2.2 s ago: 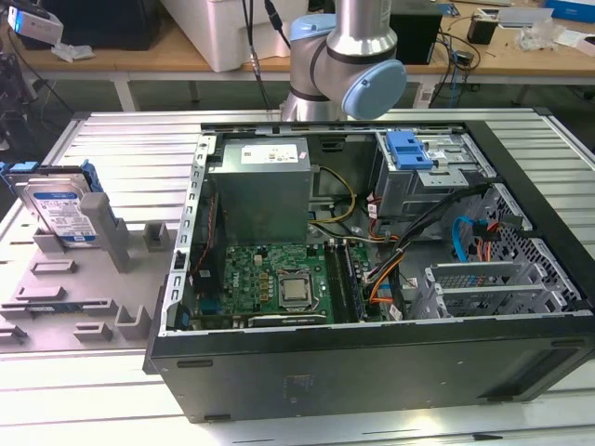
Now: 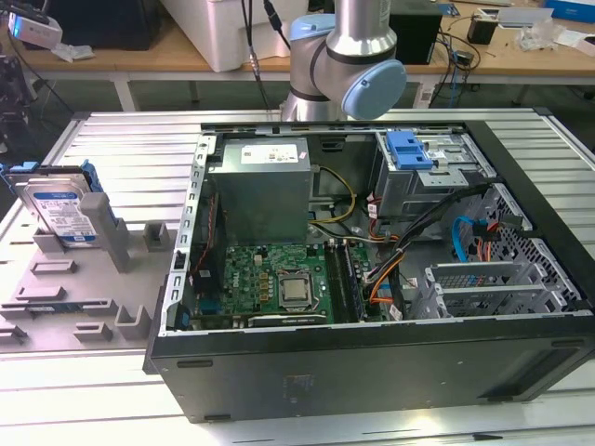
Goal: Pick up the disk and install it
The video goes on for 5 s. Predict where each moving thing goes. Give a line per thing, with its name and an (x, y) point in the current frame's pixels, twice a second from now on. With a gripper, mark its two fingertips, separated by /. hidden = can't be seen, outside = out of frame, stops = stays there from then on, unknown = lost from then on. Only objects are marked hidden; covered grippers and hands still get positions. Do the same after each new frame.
gripper: (24, 151)/(12, 170) (25, 151)/(13, 171) (33, 167)/(22, 186) (34, 169)/(24, 188) (36, 171)/(25, 190) (37, 174)/(27, 193) (39, 177)/(28, 196) (41, 180)/(30, 199) (42, 183)/(32, 202) stops

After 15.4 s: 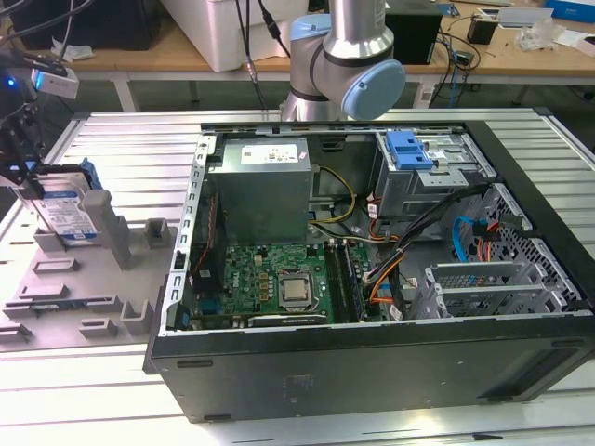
hard disk in blue caddy: (63, 203) (62, 201) (61, 199) (60, 197) (58, 193) (55, 190) (52, 187) (50, 183) (47, 179) (45, 175) (43, 172)
gripper: (41, 190)/(34, 203) (40, 188)/(33, 201) (38, 185)/(31, 199) (36, 182)/(28, 195) (33, 179)/(26, 192) (30, 175)/(22, 188) (28, 171)/(19, 184) (25, 167)/(16, 180) (21, 162)/(12, 175) (18, 158)/(9, 171) (16, 154)/(6, 167)

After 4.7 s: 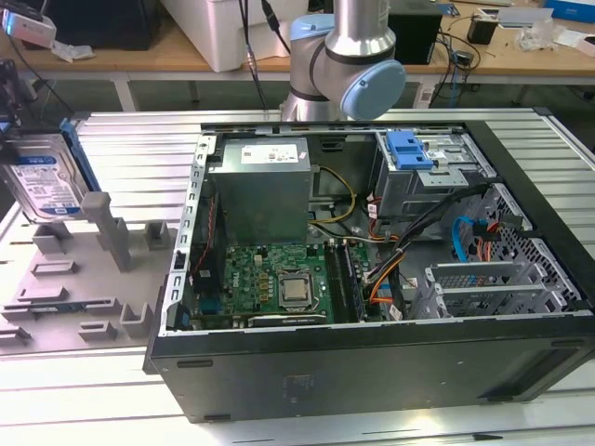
hard disk in blue caddy: (44, 174) (42, 171) (39, 166) (37, 162) (35, 158) (34, 155) (32, 151) (30, 148) (28, 144) (26, 141) (24, 138)
gripper: (17, 156)/(8, 169) (14, 151)/(5, 164) (11, 147)/(1, 160) (8, 142)/outside (5, 138)/outside (3, 134)/outside (0, 130)/outside outside outside outside outside

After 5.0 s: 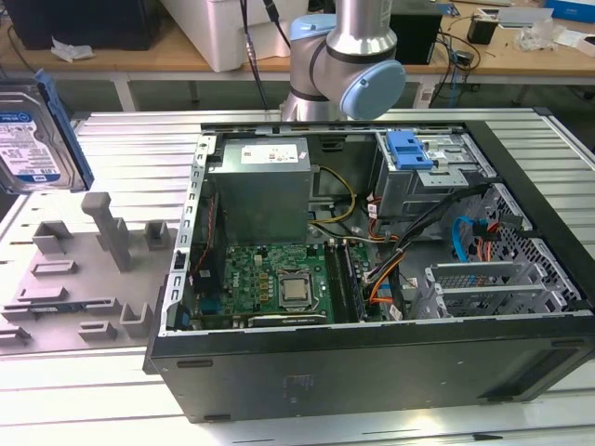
hard disk in blue caddy: (24, 138) (22, 134) (20, 130) (18, 125) (14, 118) (9, 109) (7, 103) (4, 97) (2, 90) stops

